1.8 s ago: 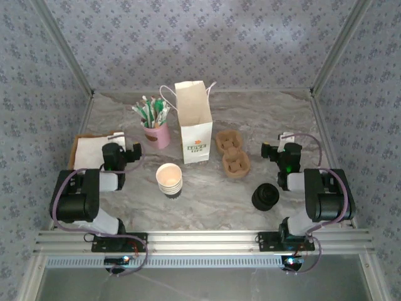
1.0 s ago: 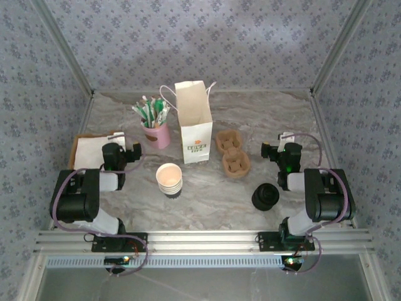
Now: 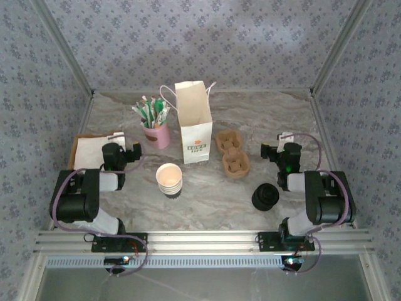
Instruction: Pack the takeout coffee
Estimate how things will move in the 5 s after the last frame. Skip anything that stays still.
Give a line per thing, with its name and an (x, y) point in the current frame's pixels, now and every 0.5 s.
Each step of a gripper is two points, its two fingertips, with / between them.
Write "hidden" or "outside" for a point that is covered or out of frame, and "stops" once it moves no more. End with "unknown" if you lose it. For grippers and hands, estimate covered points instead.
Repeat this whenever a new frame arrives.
robot's left gripper: (114, 145)/(135, 143) (116, 144)/(138, 143) (103, 130)/(127, 126) (115, 161)/(130, 154) (118, 169)/(132, 157) (129, 169)/(141, 155) (138, 181)/(146, 174) (146, 188)/(152, 182) (149, 190)/(154, 184) stops
robot's right gripper: (266, 143)/(288, 144) (267, 134)/(291, 135) (274, 131)/(298, 135) (264, 150)/(280, 158) (244, 155)/(260, 164) (209, 163)/(232, 161) (188, 164)/(200, 159) (178, 170)/(187, 166) (176, 172)/(183, 169) (177, 172)/(182, 170) (180, 170)/(180, 170)

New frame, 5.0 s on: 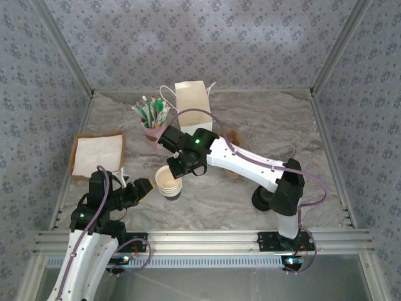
green paper cup: (169, 179) (167, 172) (179, 164) (193, 163) (207, 184) (210, 193) (211, 192) stops
stack of paper cups: (170, 184) (172, 179) stops
robot's left gripper: (149, 191)/(154, 185) (147, 191)/(153, 185) (140, 186)/(150, 177) (133, 177)/(147, 167) (136, 175)/(151, 166) (146, 177)/(163, 171) (164, 174)/(184, 174) (178, 158)/(202, 163) (203, 152)/(226, 161) (219, 154)/(241, 163) (211, 161)/(233, 169)
robot's right gripper: (180, 170)/(180, 170) (178, 163)/(178, 163) (182, 153)/(182, 152) (209, 156)/(209, 156) (219, 183)/(220, 183) (222, 186)/(222, 186) (223, 185)/(230, 184) (232, 180)/(254, 180) (246, 185)/(271, 188) (261, 179)/(287, 187) (261, 175)/(287, 182)

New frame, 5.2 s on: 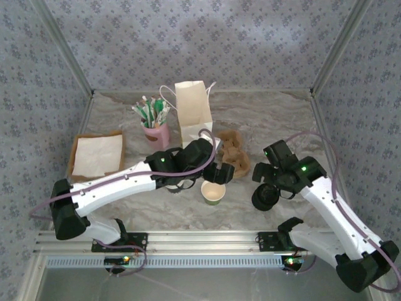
black cup lid: (267, 194) (267, 194) (267, 194) (267, 194) (267, 194) (267, 195) (268, 195) (265, 191) (250, 184) (234, 179) (218, 183)
robot's left gripper: (208, 162)/(230, 170) (200, 164)/(222, 171) (195, 164)/(218, 171) (195, 164)/(217, 172) (195, 164)/(218, 171) (195, 163)/(217, 171) (195, 164)/(217, 172) (195, 165)/(217, 172) (180, 163)/(202, 169) (162, 168)/(184, 173) (156, 171)/(178, 175)
robot's right gripper: (260, 176)/(285, 183) (258, 186)/(280, 194) (259, 188)/(280, 199) (259, 189)/(277, 199) (260, 189)/(277, 199) (260, 190)/(276, 199) (261, 190)/(278, 199) (262, 186)/(278, 195) (250, 179)/(267, 184) (225, 179)/(243, 178) (210, 184)/(228, 180)

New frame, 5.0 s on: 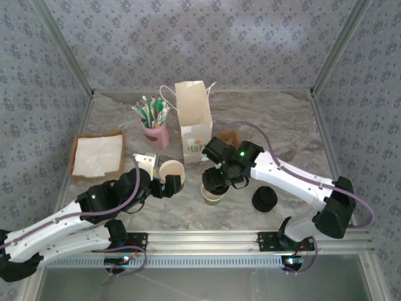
black cup lid: (217, 183) (214, 188) (214, 189) stops
robot's right gripper: (210, 184)/(227, 180) (206, 190)/(223, 183) (206, 192)/(224, 184) (206, 193)/(224, 185) (206, 193)/(223, 185) (205, 192)/(222, 184) (204, 191)/(221, 184) (204, 192)/(221, 184) (203, 192)/(220, 185) (204, 193)/(219, 185) (203, 201)/(221, 187)

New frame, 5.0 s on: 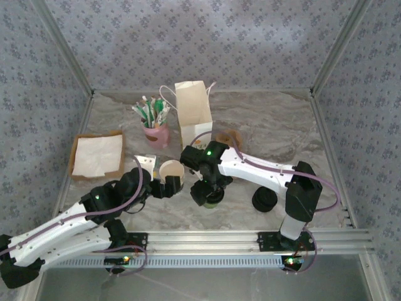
black cup lid: (212, 191) (214, 191) (214, 190) (214, 190) (214, 190) (214, 190) (213, 189) (213, 189) (212, 191) (214, 196) (216, 199)
robot's left gripper: (156, 174)/(178, 177) (157, 174)/(178, 177) (161, 174)/(176, 177) (180, 177)/(185, 178) (180, 176)/(187, 177) (188, 180)/(191, 180) (188, 180)/(191, 181) (188, 180)/(191, 181) (188, 180)/(191, 181) (189, 180)/(191, 180) (191, 179)/(195, 180)
robot's right gripper: (203, 201)/(221, 187) (203, 201)/(222, 186) (204, 199)/(224, 185) (205, 197)/(224, 183) (211, 187)/(225, 179) (210, 185)/(222, 179) (208, 183)/(220, 176) (207, 183)/(219, 177) (204, 184)/(215, 178) (209, 189)/(222, 183) (212, 192)/(231, 184)

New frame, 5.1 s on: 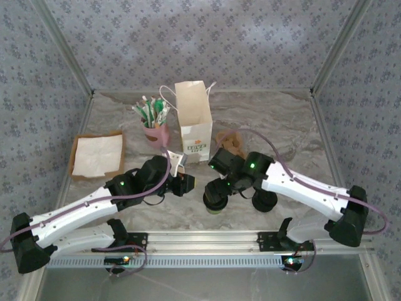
green paper cup: (215, 201) (215, 199) (216, 196) (217, 193) stops
black cup lid: (216, 199) (215, 197) (216, 194) (218, 191) (219, 189) (219, 189) (218, 189) (218, 189) (218, 190) stops
robot's right gripper: (213, 195)/(233, 186) (216, 211)/(238, 198) (219, 205)/(241, 194) (233, 196)/(256, 188) (228, 190)/(249, 185) (215, 186)/(233, 180) (213, 186)/(227, 181) (212, 189)/(225, 184) (212, 190)/(226, 185) (212, 190)/(226, 184) (214, 191)/(229, 184)

